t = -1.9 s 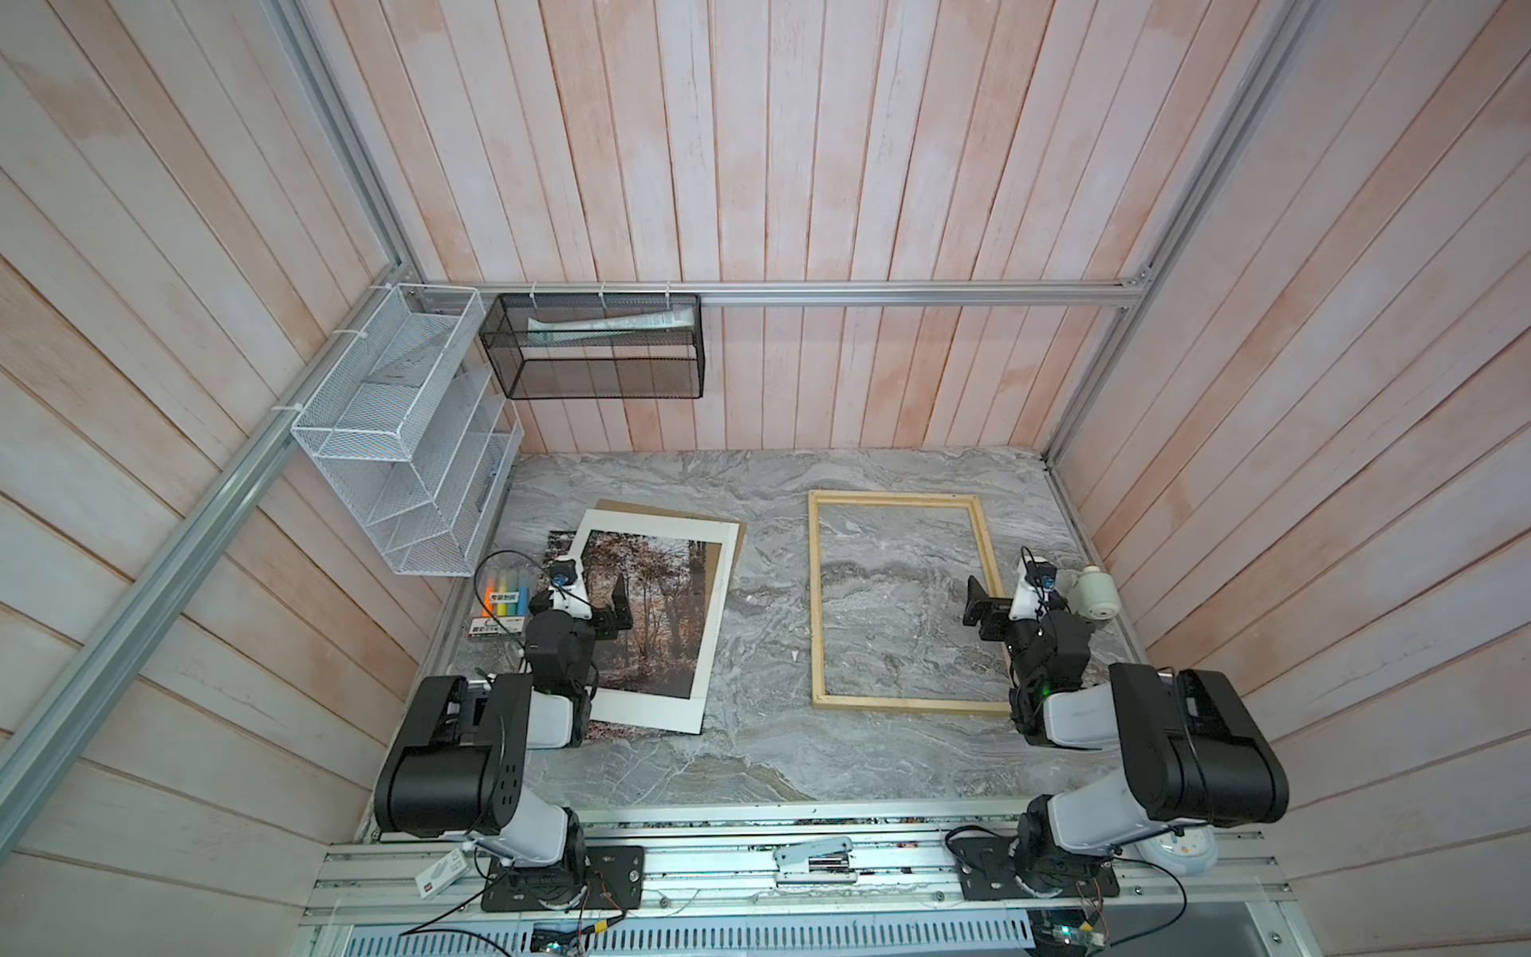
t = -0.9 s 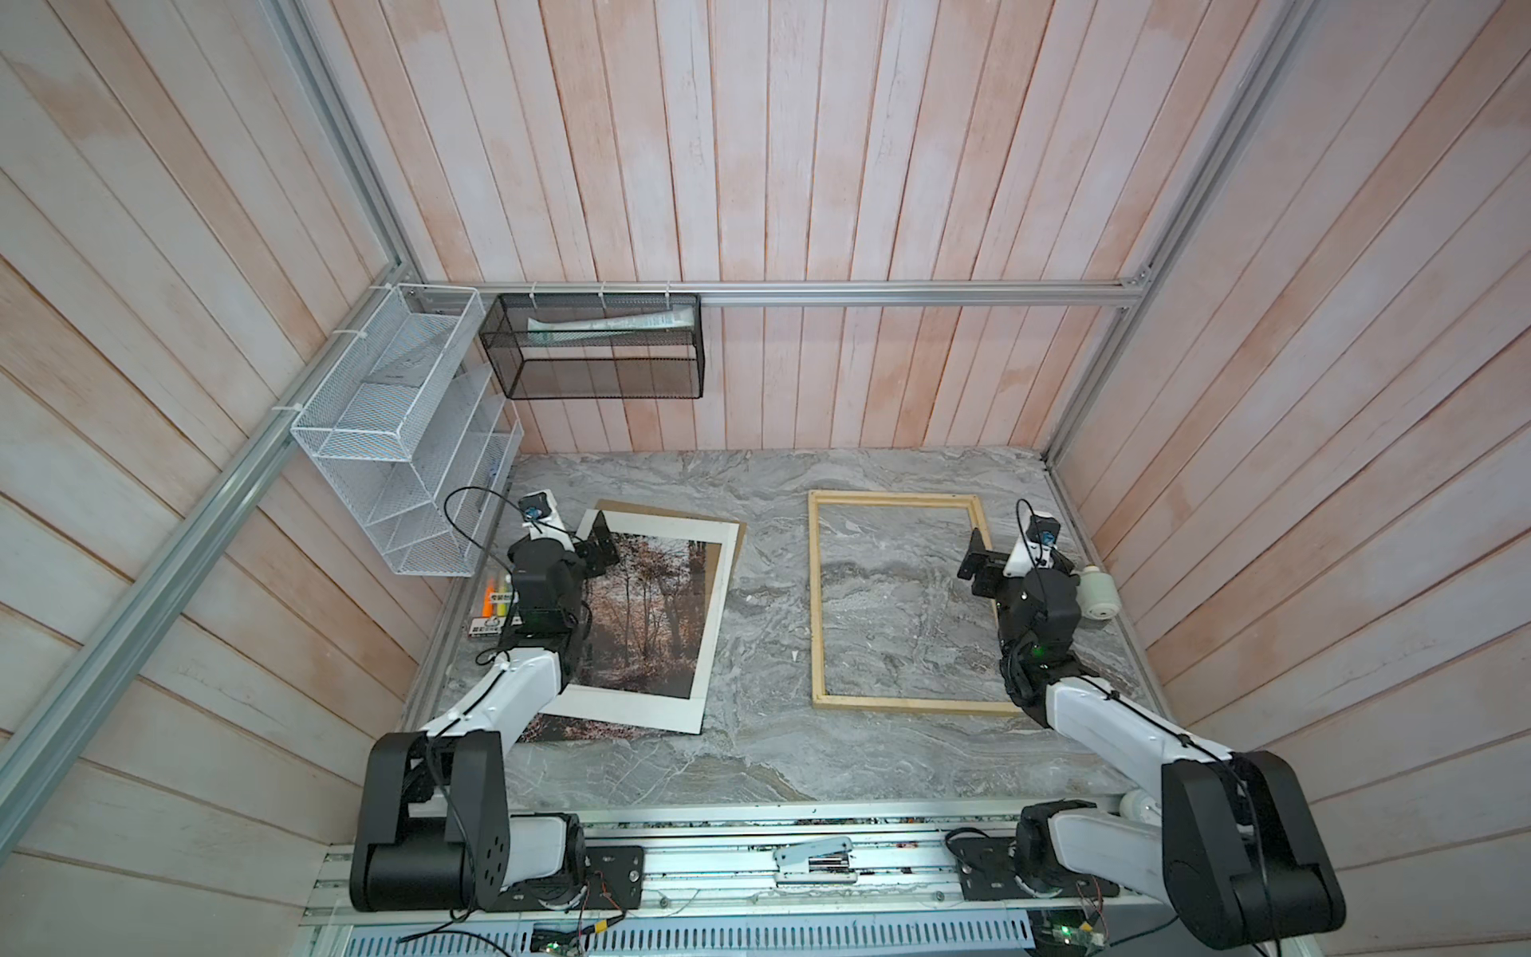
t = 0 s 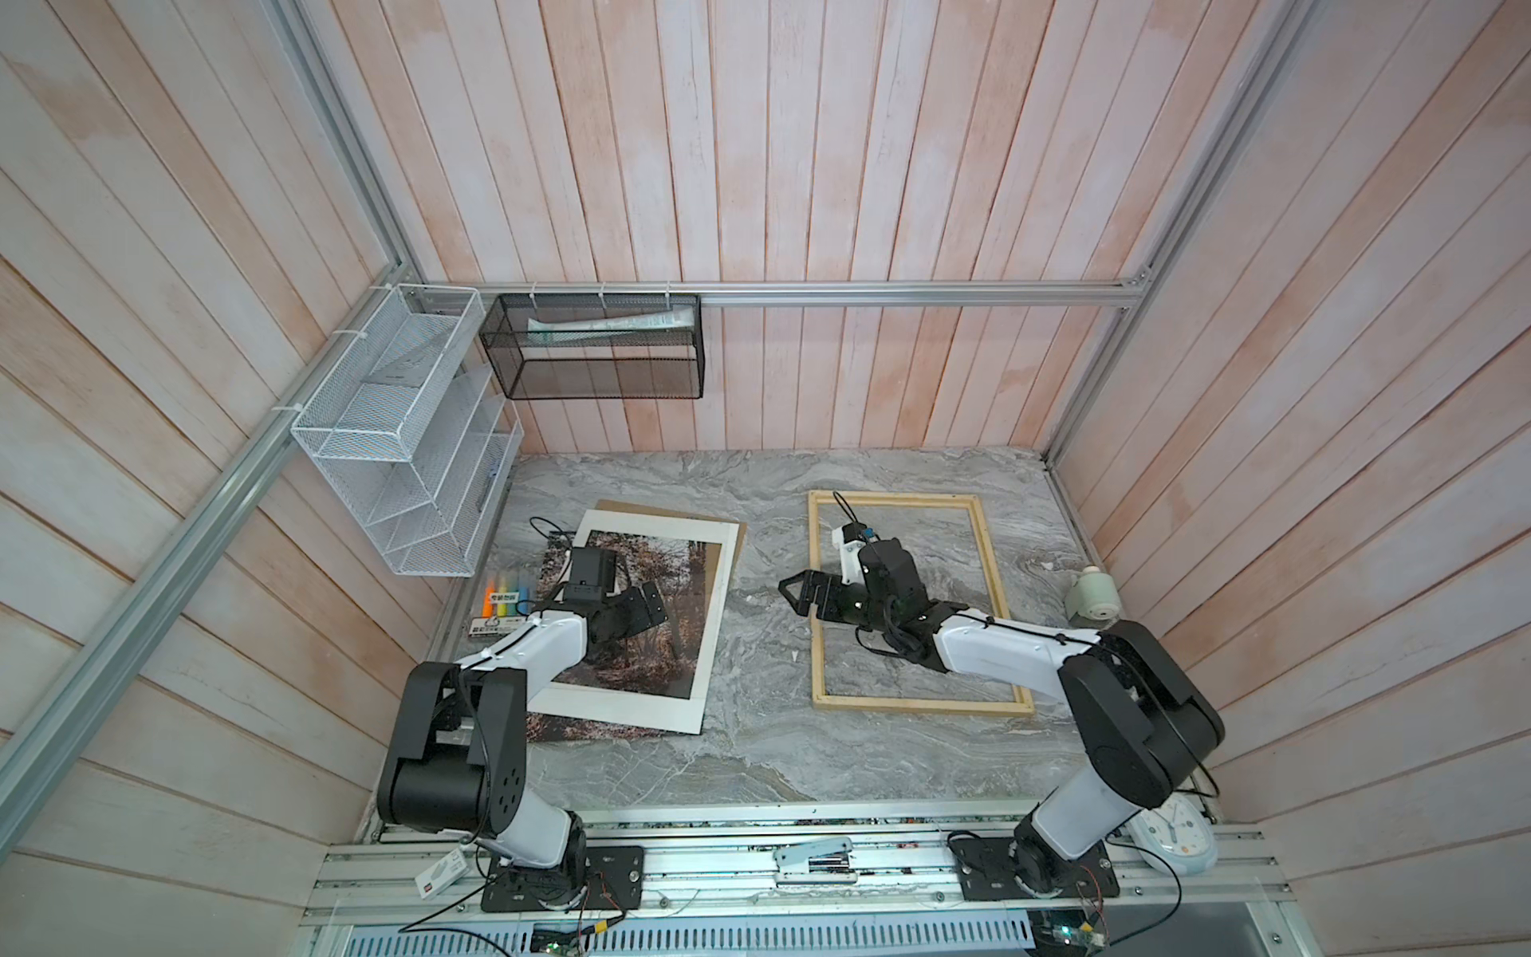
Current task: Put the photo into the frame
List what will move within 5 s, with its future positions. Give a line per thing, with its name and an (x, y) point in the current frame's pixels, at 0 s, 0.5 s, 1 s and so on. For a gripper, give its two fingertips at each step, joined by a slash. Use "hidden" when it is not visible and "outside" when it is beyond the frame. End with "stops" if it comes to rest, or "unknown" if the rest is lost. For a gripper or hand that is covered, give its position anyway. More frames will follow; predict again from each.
robot's left gripper: (613, 627)/(662, 605) (640, 620)/(688, 602) (662, 615)/(708, 600) (577, 612)/(628, 586) (565, 634)/(615, 606) (567, 635)/(617, 607) (568, 634)/(617, 606) (571, 633)/(620, 605) (567, 631)/(616, 603) (551, 600)/(602, 576) (548, 608)/(598, 585)
robot's right gripper: (781, 584)/(820, 591) (745, 594)/(779, 603) (740, 610)/(768, 621) (723, 632)/(746, 642) (710, 648)/(733, 657) (712, 613)/(736, 621) (713, 602)/(737, 612) (713, 598)/(736, 610) stops

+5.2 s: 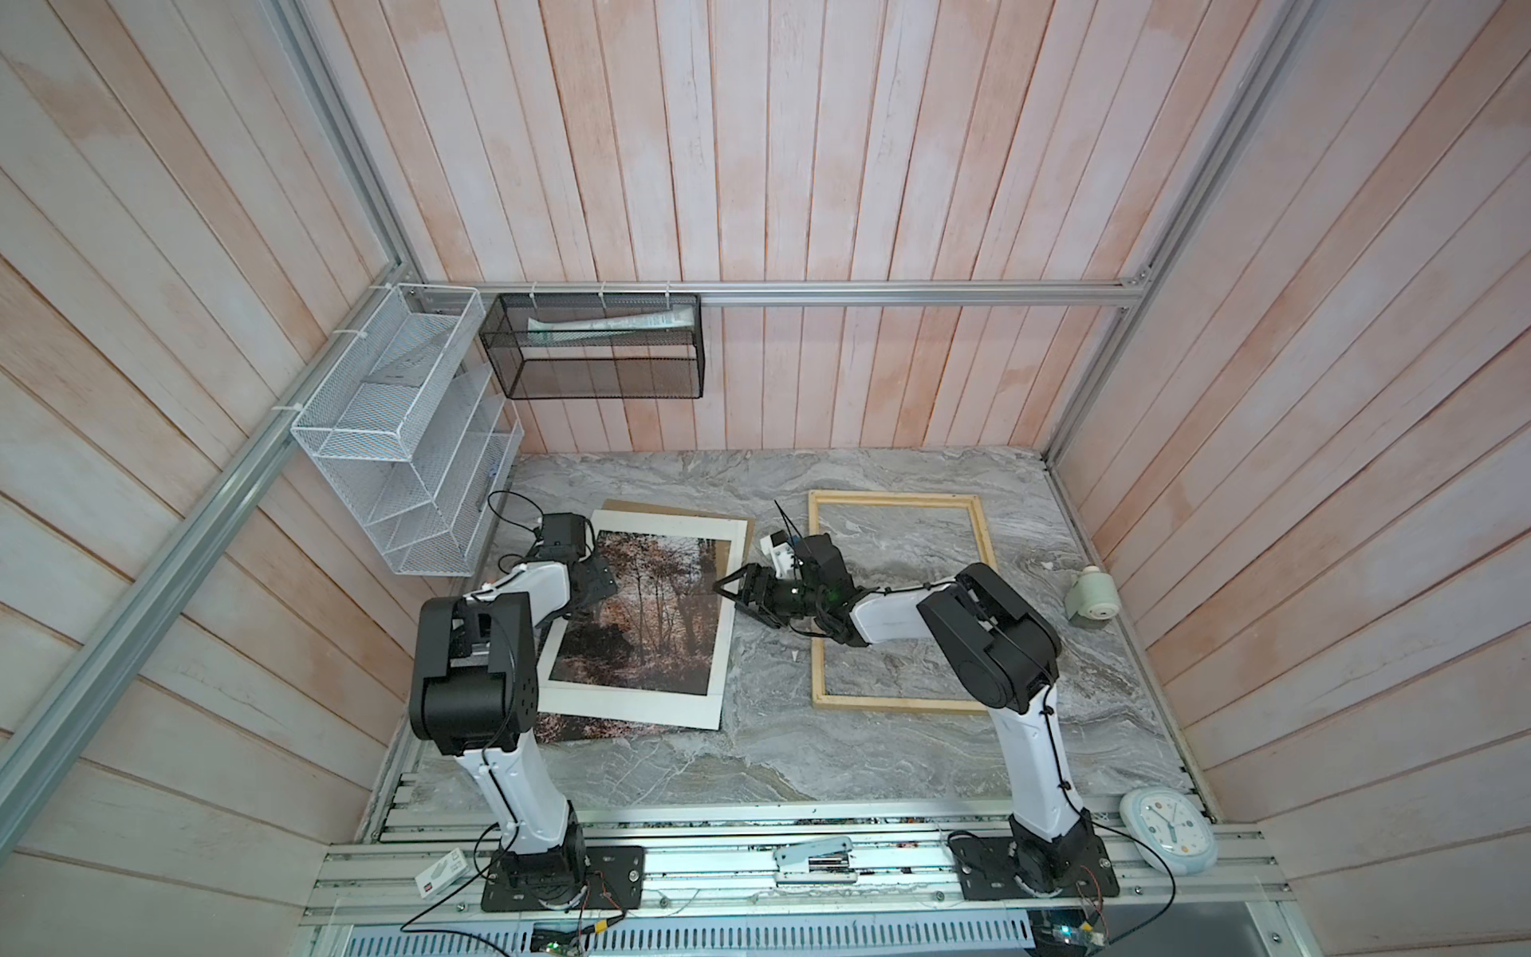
robot's left gripper: (548, 608)/(599, 585) (550, 608)/(601, 586) (551, 607)/(602, 586) (562, 611)/(611, 587) (566, 614)/(616, 589) (571, 615)/(621, 591) (572, 616)/(621, 592) (575, 615)/(624, 591) (578, 615)/(626, 591) (561, 620)/(612, 597) (553, 619)/(605, 596)
robot's right gripper: (714, 588)/(734, 605) (711, 588)/(731, 606) (714, 579)/(736, 596) (714, 577)/(737, 593) (728, 600)/(753, 615) (725, 626)/(751, 640) (718, 624)/(740, 638) stops

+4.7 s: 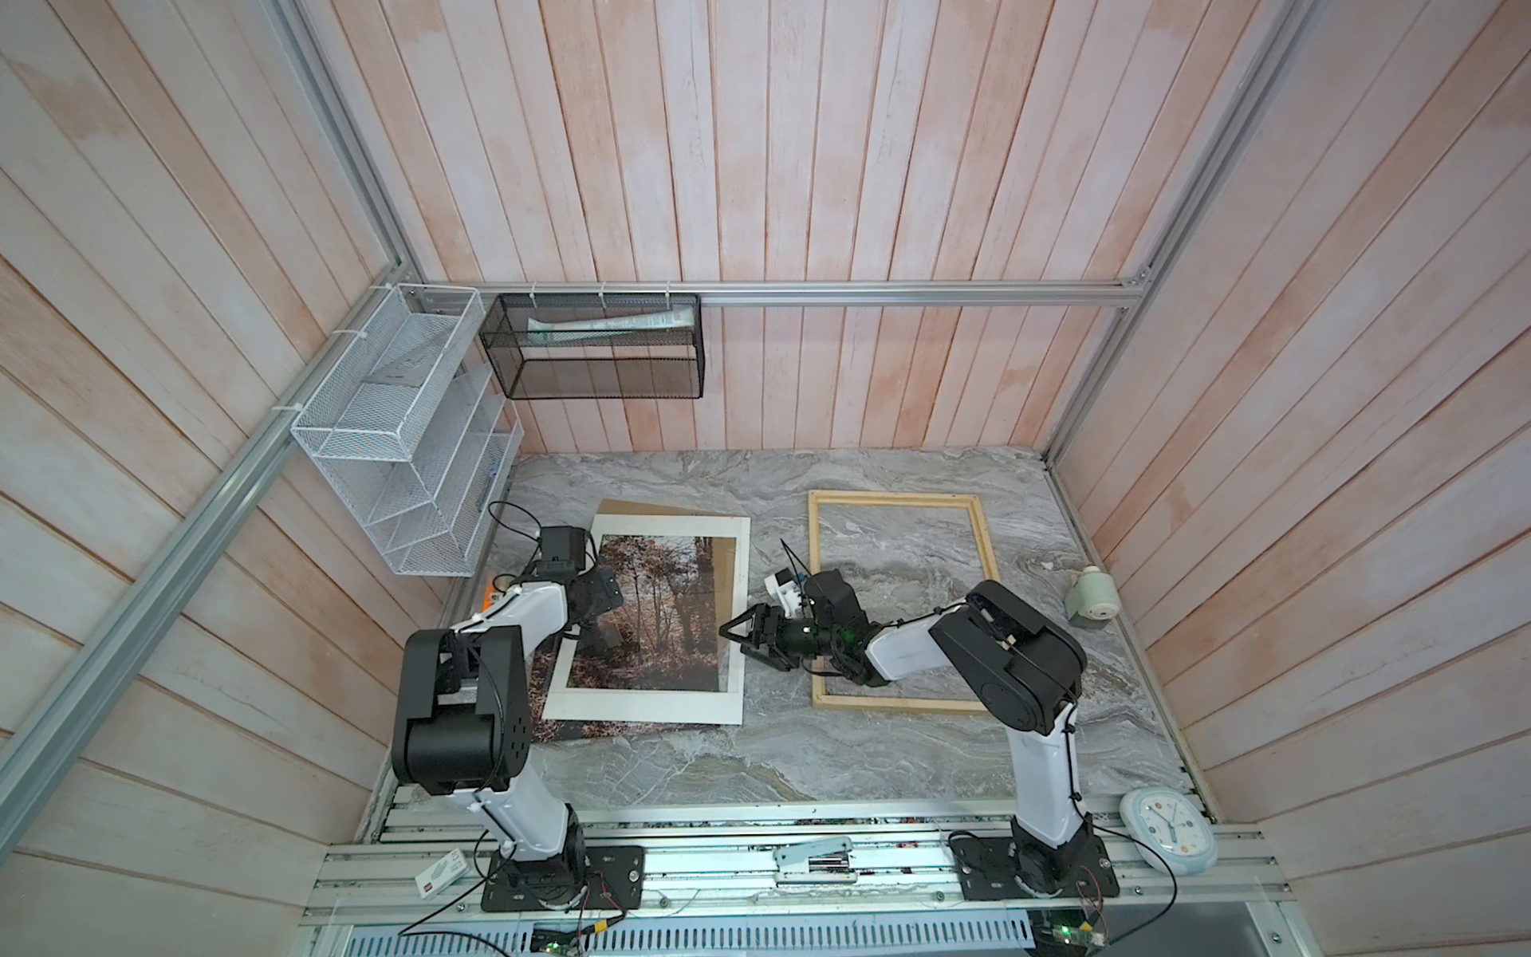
clear plastic sheet: (660, 615) (660, 615) (660, 615) (661, 614) (662, 613) (663, 612) (667, 607) (671, 602) (700, 590) (760, 600) (788, 609)
robot's left gripper: (555, 616)/(607, 593) (553, 622)/(606, 599) (560, 624)/(611, 601) (570, 620)/(620, 597) (576, 619)/(625, 596) (578, 619)/(626, 596) (579, 620)/(628, 597) (569, 605)/(620, 581) (575, 593)/(627, 569) (628, 582)/(674, 562) (693, 600)/(736, 587)
robot's right gripper: (721, 632)/(740, 649) (721, 632)/(740, 649) (719, 631)/(738, 648) (716, 627)/(733, 644) (719, 625)/(729, 634) (719, 626)/(726, 631) (724, 615)/(726, 616) (728, 601)/(728, 601) (758, 569)/(758, 570) (825, 584)/(825, 584) (879, 624)/(879, 624)

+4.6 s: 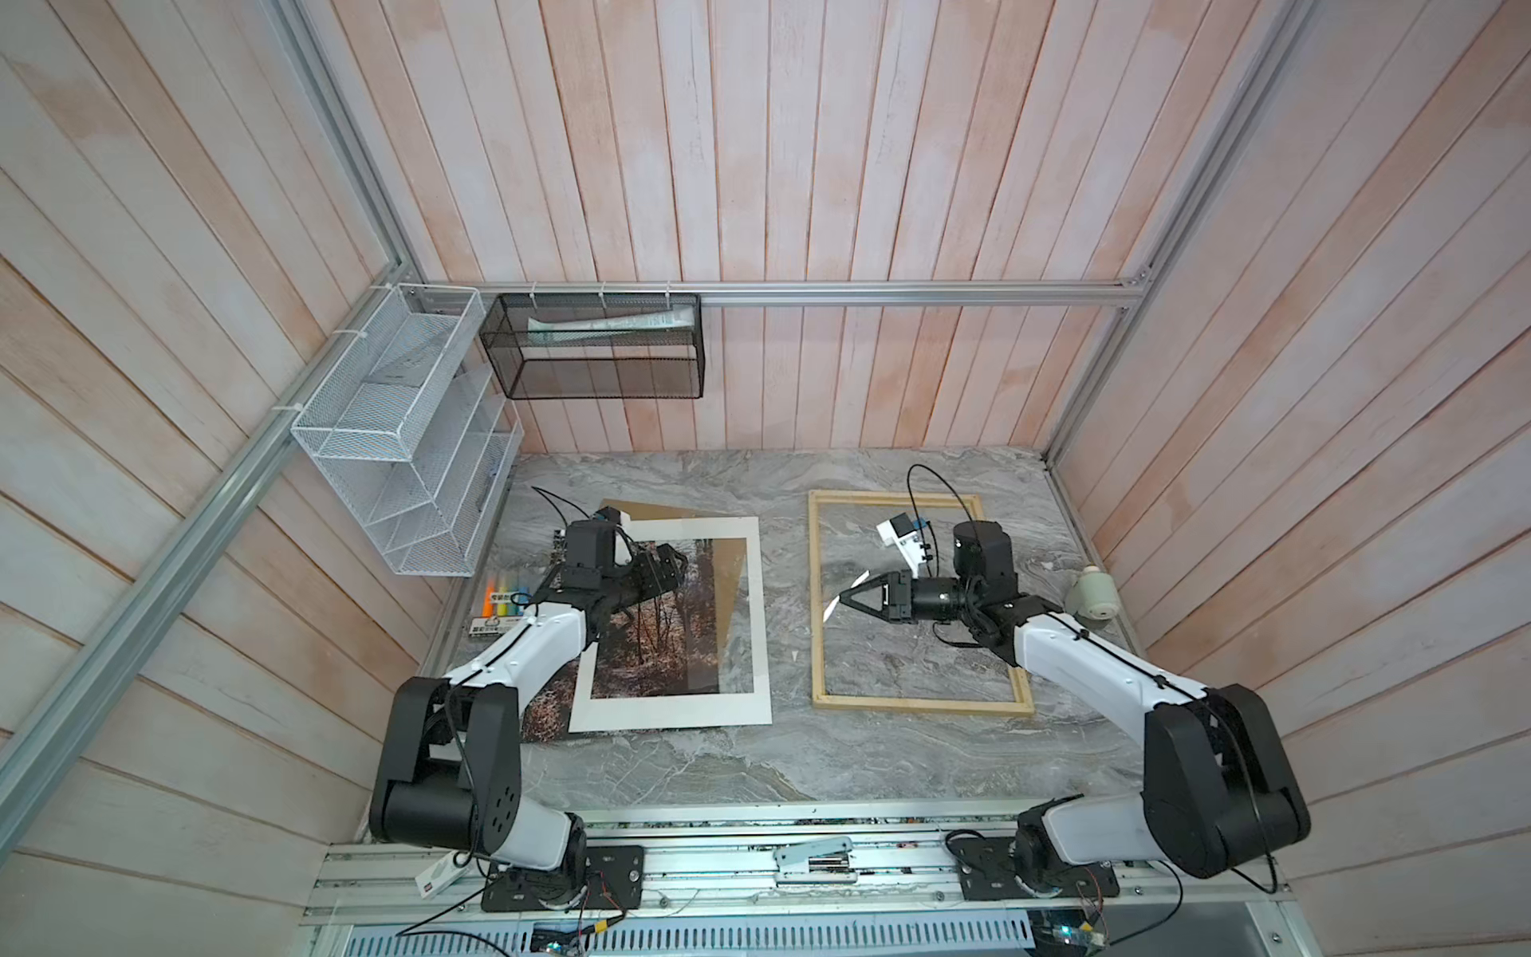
clear plastic sheet: (773, 603) (792, 611) (811, 619) (830, 627) (829, 617) (828, 607) (828, 601) (836, 590) (880, 569) (948, 541) (967, 534)
robot's left gripper: (642, 580)/(687, 562) (698, 605)/(741, 591) (722, 599)/(765, 588) (734, 605)/(778, 595) (738, 606)/(780, 596) (743, 602)/(783, 594) (744, 598)/(785, 591) (744, 590)/(785, 584) (739, 579)/(783, 573) (783, 578)/(827, 578) (797, 589)/(822, 590)
robot's right gripper: (841, 597)/(841, 597) (884, 627)/(884, 627) (894, 648)/(900, 652) (896, 643)/(908, 653) (896, 627)/(905, 637) (892, 615)/(898, 625) (890, 606)/(893, 614) (895, 596)/(895, 597) (951, 534)/(951, 534) (1045, 502)/(1045, 502) (1076, 501)/(1076, 501)

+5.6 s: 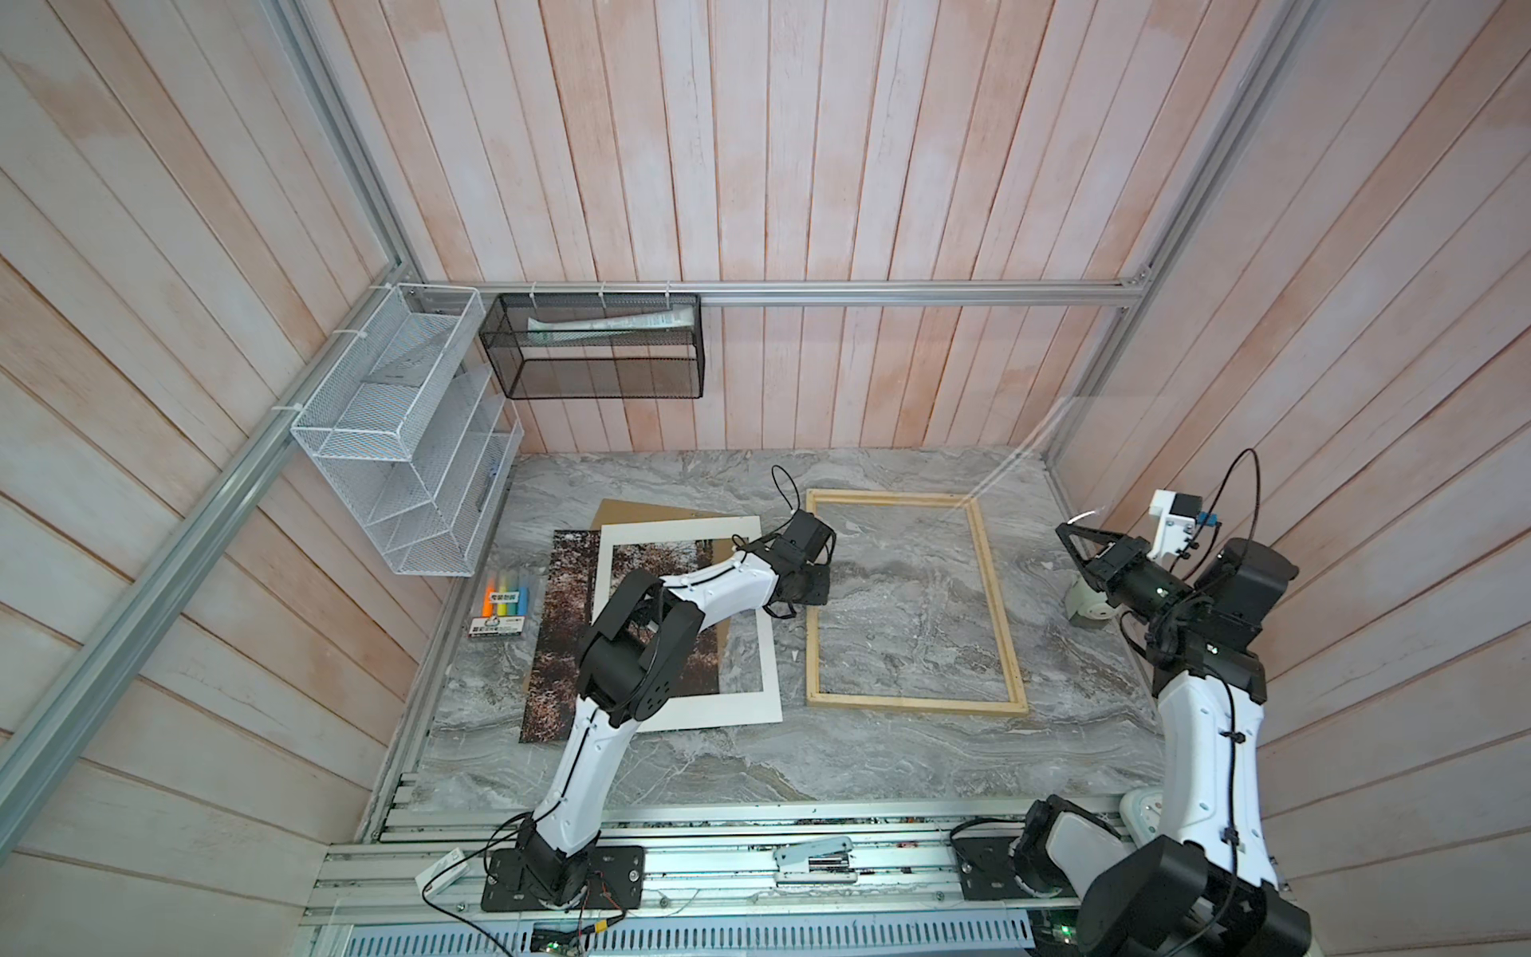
clear plastic sheet: (954, 548) (919, 565) (887, 574) (873, 577) stops
wooden picture frame: (904, 598) (877, 598) stops
robot's left gripper: (804, 586)/(817, 587) (778, 587)/(789, 588) (757, 578)/(780, 579) (737, 566)/(762, 566) (744, 570)/(767, 571) (759, 578)/(782, 578) (762, 585)/(785, 585) stops
robot's right gripper: (1062, 527)/(1062, 527) (1017, 551)/(1017, 551) (966, 564)/(967, 564) (948, 566)/(948, 566) stops

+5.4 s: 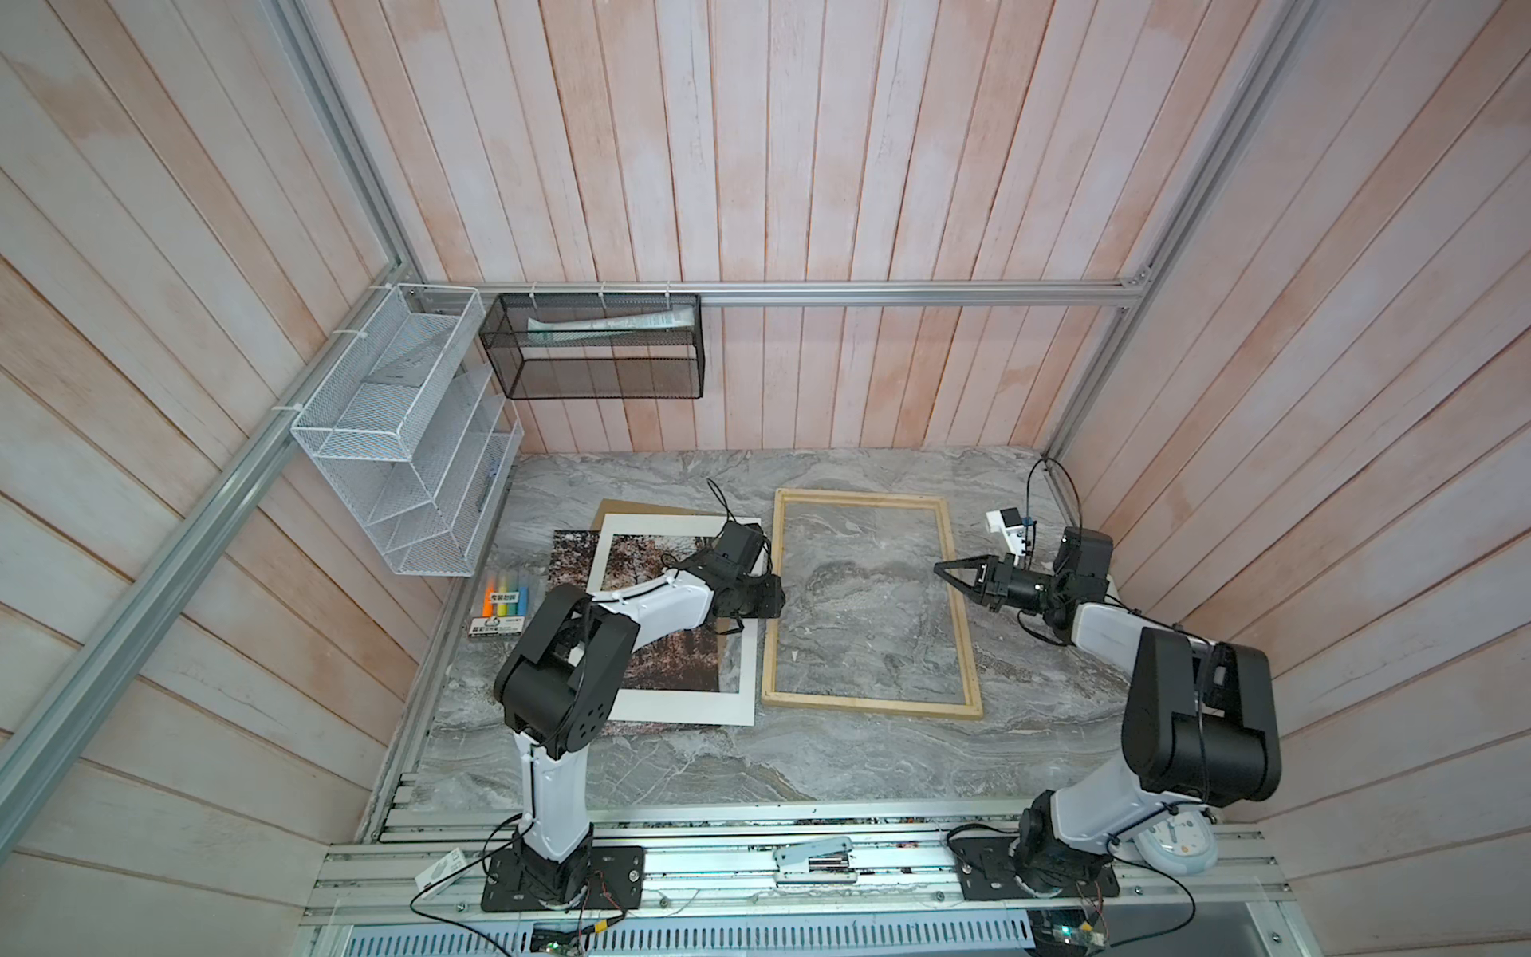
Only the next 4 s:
robot's right gripper: (936, 568)/(936, 568) (934, 571)/(934, 571) (931, 578)/(931, 578) (930, 583)/(930, 583) (929, 586)/(929, 586) (927, 589)/(927, 591) (925, 592)/(926, 598) stops

